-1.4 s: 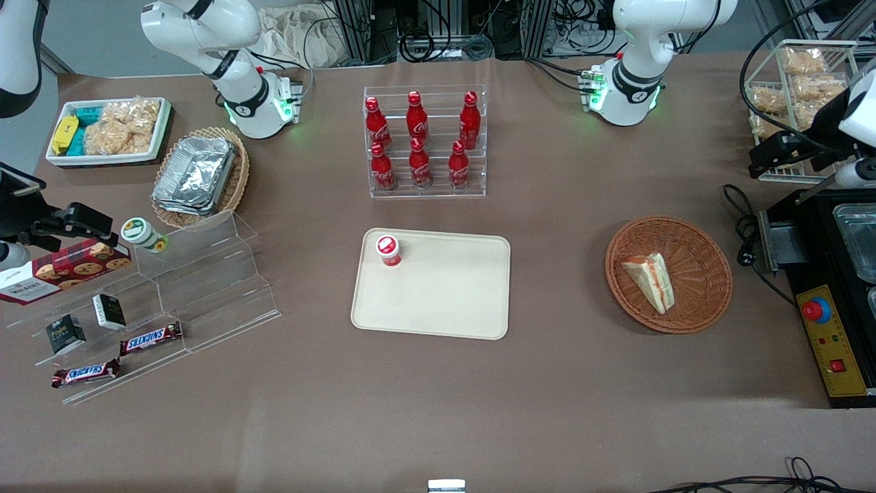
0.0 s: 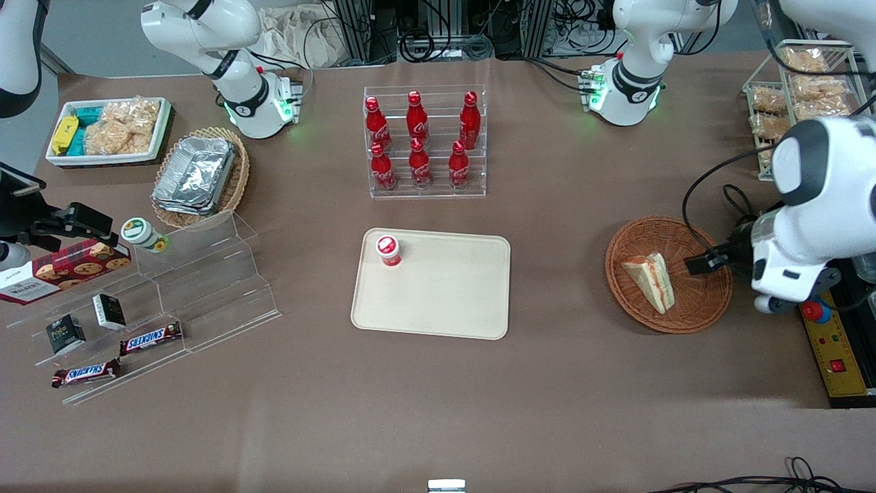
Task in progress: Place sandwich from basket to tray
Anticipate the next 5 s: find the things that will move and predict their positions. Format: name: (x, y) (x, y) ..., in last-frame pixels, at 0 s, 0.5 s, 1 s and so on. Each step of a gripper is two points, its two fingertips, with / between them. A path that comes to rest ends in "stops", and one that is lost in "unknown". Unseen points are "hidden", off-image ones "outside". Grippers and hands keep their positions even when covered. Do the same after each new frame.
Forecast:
wrapped triangular sandwich: (650, 281) (650, 281) (650, 281) (650, 281) (667, 285) (677, 252) (616, 212) (534, 239) (495, 278) hidden hidden
gripper: (692, 271)/(730, 250) (650, 289)/(683, 269) (639, 286)/(671, 267) (642, 282)/(660, 271) (657, 286)/(670, 279) (671, 243)/(688, 236) (610, 189)/(629, 185) (512, 209)/(529, 207) (485, 261)/(499, 260) (479, 275)/(492, 274) (477, 279)/(494, 277)

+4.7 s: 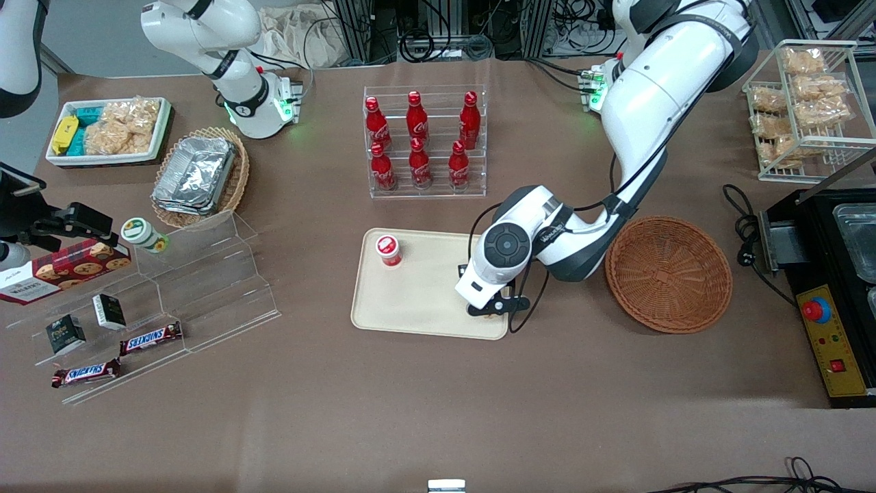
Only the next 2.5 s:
gripper: (480, 278)/(493, 276) (472, 281)/(498, 277) (484, 289)/(523, 270) (575, 282)/(614, 252) (649, 282)/(694, 257) (730, 247)/(785, 234)

